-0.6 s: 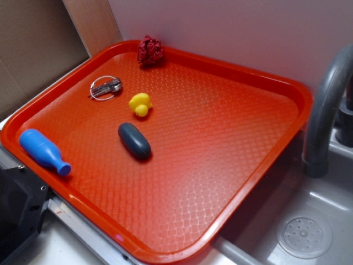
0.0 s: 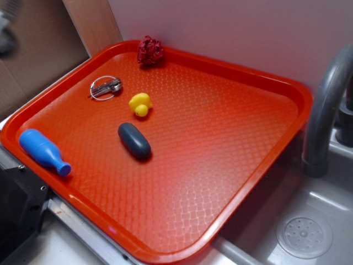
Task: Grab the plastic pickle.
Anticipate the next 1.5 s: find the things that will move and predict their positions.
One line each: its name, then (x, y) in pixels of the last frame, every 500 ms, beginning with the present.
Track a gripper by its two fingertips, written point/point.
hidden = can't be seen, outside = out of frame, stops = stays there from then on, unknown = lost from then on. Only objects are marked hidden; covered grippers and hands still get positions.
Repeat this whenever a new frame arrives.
dark green plastic pickle: (135, 141) (135, 141) (138, 140) (129, 133)
robot's right gripper: outside (63, 94)/(102, 83) (123, 130)/(161, 121) (131, 132)/(159, 128)

